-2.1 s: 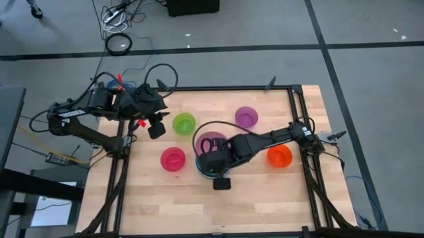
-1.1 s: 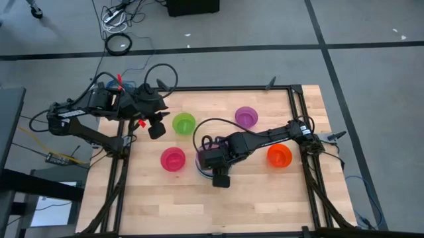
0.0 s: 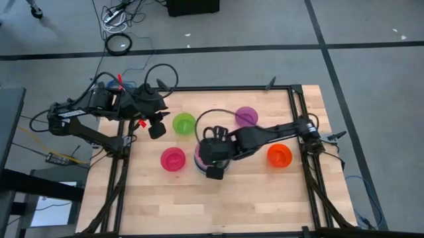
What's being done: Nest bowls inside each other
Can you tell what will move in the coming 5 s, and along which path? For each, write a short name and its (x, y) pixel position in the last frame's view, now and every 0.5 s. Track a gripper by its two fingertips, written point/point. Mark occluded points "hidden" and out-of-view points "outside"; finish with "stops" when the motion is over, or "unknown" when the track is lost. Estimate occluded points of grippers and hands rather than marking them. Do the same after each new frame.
purple bowl: (246, 118) (246, 118) (246, 118) (246, 118) (246, 118) (246, 118) (245, 114) (217, 130) (211, 144) (211, 151) (211, 152)
robot's right gripper: (207, 157)/(208, 150) (205, 163)/(206, 158) (230, 126)/(232, 121) (241, 126)/(245, 121) (239, 128)/(243, 124) (239, 128)/(243, 124) (242, 123)/(242, 122) (215, 142)/(215, 142) (209, 159)/(209, 158) (212, 161)/(213, 155) (252, 145)/(256, 141)

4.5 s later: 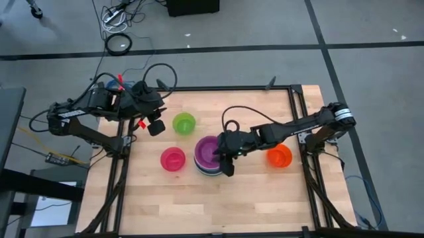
orange bowl: (280, 155) (280, 155) (280, 155) (280, 155) (262, 147) (228, 144) (212, 147) (212, 149) stops
robot's left gripper: (164, 104)/(166, 108) (163, 104)/(165, 109) (163, 104)/(165, 109) (163, 104)/(165, 109) (163, 104)/(165, 109) (165, 104)/(167, 108) (164, 104)/(165, 109) (160, 126)/(161, 130) (165, 127)/(166, 131) (165, 155)/(165, 159) (166, 164)/(165, 168)
robot's right gripper: (212, 161)/(213, 155) (252, 145)/(256, 141) (271, 163)/(275, 158) (268, 167)/(272, 163) (266, 162)/(267, 162) (220, 151)/(220, 151) (215, 160)/(216, 155) (223, 147)/(226, 140) (218, 159)/(220, 153) (248, 131)/(251, 126) (249, 134)/(252, 129)

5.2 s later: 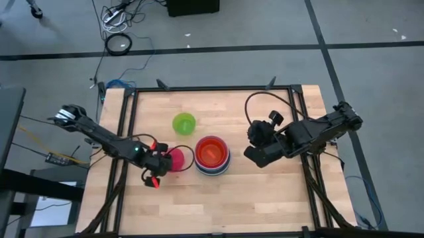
hot pink bowl: (172, 159) (170, 162) (167, 165) (170, 159) (176, 151) (207, 141) (210, 150) stops
robot's left gripper: (167, 166)/(166, 170) (164, 171)/(163, 176) (166, 171)/(165, 178) (163, 173)/(162, 180) (174, 165)/(174, 166) (203, 155)/(203, 155) (208, 159)/(207, 163) (194, 152)/(192, 158) (209, 160)/(208, 166) (209, 163)/(208, 169) (179, 133)/(178, 139)

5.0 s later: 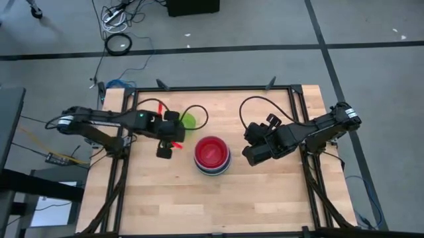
green bowl: (184, 124) (184, 124) (184, 124) (187, 112) (201, 124) (211, 145) (212, 151) stops
robot's left gripper: (179, 133)/(178, 139) (178, 133)/(176, 138) (180, 130)/(179, 136) (180, 133)/(180, 134) (199, 134)/(199, 134) (206, 158)/(206, 158) (206, 161)/(204, 165) (187, 140)/(185, 146) (153, 94)/(154, 101) (160, 87)/(162, 93) (146, 109)/(146, 112)
robot's right gripper: (250, 134)/(254, 130) (250, 133)/(253, 129) (250, 133)/(253, 129) (249, 133)/(253, 129) (253, 131)/(256, 126) (257, 128)/(261, 124) (257, 128)/(261, 124) (253, 124)/(256, 120) (225, 111)/(228, 106) (224, 85)/(222, 79) (253, 113)/(251, 108)

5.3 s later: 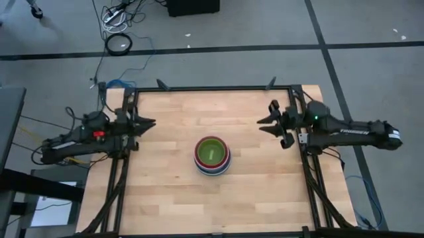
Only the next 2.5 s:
robot's left gripper: (155, 121)/(156, 123) (167, 133)/(167, 136) stops
robot's right gripper: (259, 128)/(257, 123) (257, 137)/(256, 133) (257, 142)/(256, 138) stops

